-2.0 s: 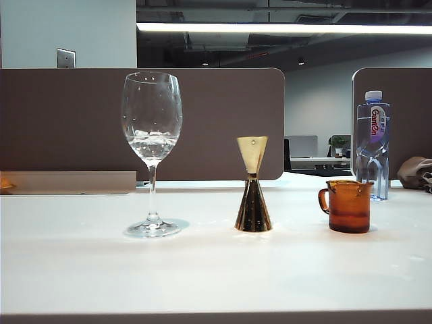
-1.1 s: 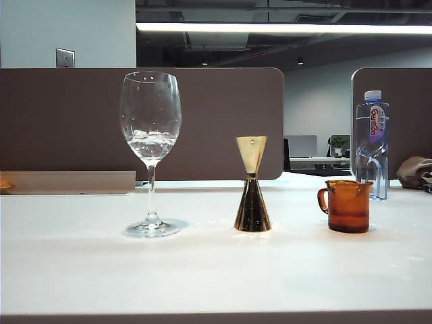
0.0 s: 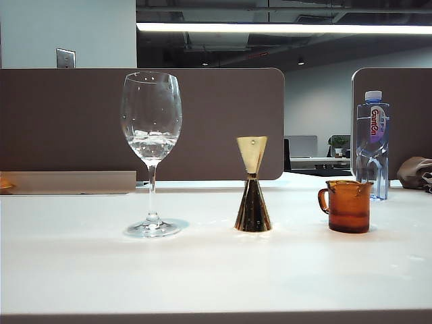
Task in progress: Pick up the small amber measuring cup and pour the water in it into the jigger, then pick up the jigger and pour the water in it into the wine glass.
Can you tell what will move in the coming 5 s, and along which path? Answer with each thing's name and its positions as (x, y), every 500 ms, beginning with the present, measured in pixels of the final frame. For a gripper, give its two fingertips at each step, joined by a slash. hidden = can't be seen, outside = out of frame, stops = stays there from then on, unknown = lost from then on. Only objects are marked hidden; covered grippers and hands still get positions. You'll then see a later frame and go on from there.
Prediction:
robot's right gripper: outside outside outside outside outside outside outside outside outside outside (431, 6)/outside

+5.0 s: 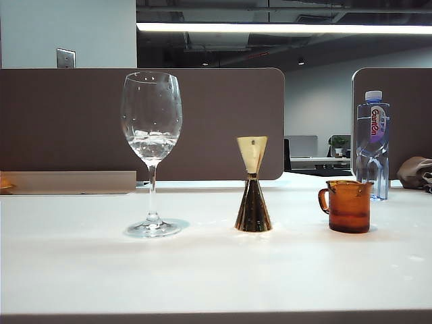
small amber measuring cup: (348, 206) (348, 206) (348, 206) (348, 206) (348, 206) (340, 205) (343, 203) (341, 203) (344, 202) (355, 201) (364, 203)
robot's right gripper: (429, 11)/outside outside (394, 160)/(405, 162) (377, 182)/(392, 181) (354, 218)/(379, 216) (332, 213)/(371, 210) (330, 209)/(367, 207) (316, 205)/(350, 203) (322, 207)/(352, 207) (339, 204)/(373, 208) (351, 216)/(390, 217)

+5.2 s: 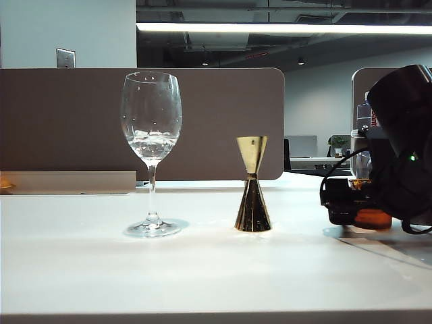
small amber measuring cup: (368, 204) (368, 204) (364, 204) (352, 204) (353, 204) (356, 203) stops
robot's right gripper: (342, 219)/(404, 220) (336, 224)/(395, 220) (330, 224)/(390, 225) (324, 224)/(383, 227) (335, 205)/(380, 202) (336, 204)/(380, 201) (344, 209)/(388, 205) (344, 210)/(381, 207) (338, 203)/(370, 201) stops

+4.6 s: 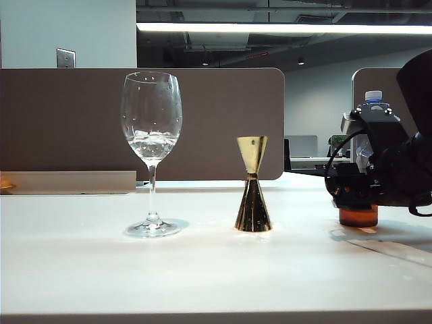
small amber measuring cup: (357, 202) (358, 202) (359, 202) (359, 203) (358, 204) (358, 204) (358, 204) (358, 204) (354, 190) (328, 145) (299, 113)
robot's right gripper: (339, 205)/(368, 203) (339, 205)/(368, 204) (341, 204)/(371, 202) (339, 205)/(368, 203) (338, 207)/(375, 205) (338, 204)/(373, 202) (336, 206)/(372, 205) (337, 201)/(371, 201) (339, 201)/(368, 201) (314, 133)/(342, 132) (285, 120)/(310, 115)

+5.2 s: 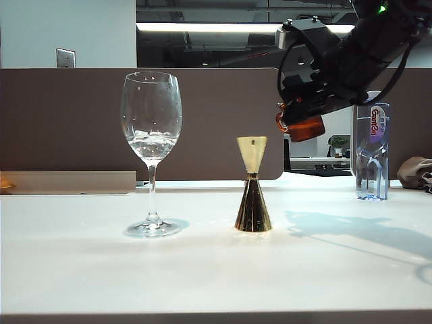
small amber measuring cup: (300, 118) (290, 108) (279, 89) (278, 84) (274, 81) (265, 89) (264, 84) (258, 68) (259, 56) (339, 135) (342, 183)
robot's right gripper: (282, 122)/(306, 115) (274, 113)/(295, 103) (261, 95)/(277, 80) (266, 98)/(277, 78) (266, 95)/(274, 72) (255, 105)/(261, 81) (256, 105)/(257, 79) (249, 89)/(246, 59) (247, 75)/(245, 45) (320, 134)/(347, 127) (323, 182)/(350, 181)

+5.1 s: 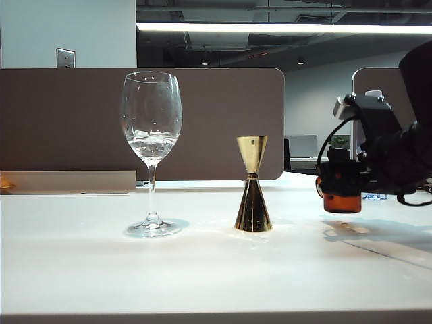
small amber measuring cup: (340, 188) (340, 200) (342, 202) (350, 202) stops
gold jigger: (253, 185) (253, 185) (253, 185) (253, 185) (253, 185) (253, 185) (253, 185) (253, 185) (254, 185) (252, 178) (243, 146)
robot's right gripper: (322, 187)/(349, 186) (322, 200)/(349, 199) (318, 195)/(360, 194) (323, 171)/(376, 169) (283, 154)/(324, 154) (246, 166)/(282, 167) (238, 171)/(266, 172) (241, 184)/(260, 184) (240, 176)/(255, 177) (245, 178)/(250, 178) (232, 120)/(238, 120)

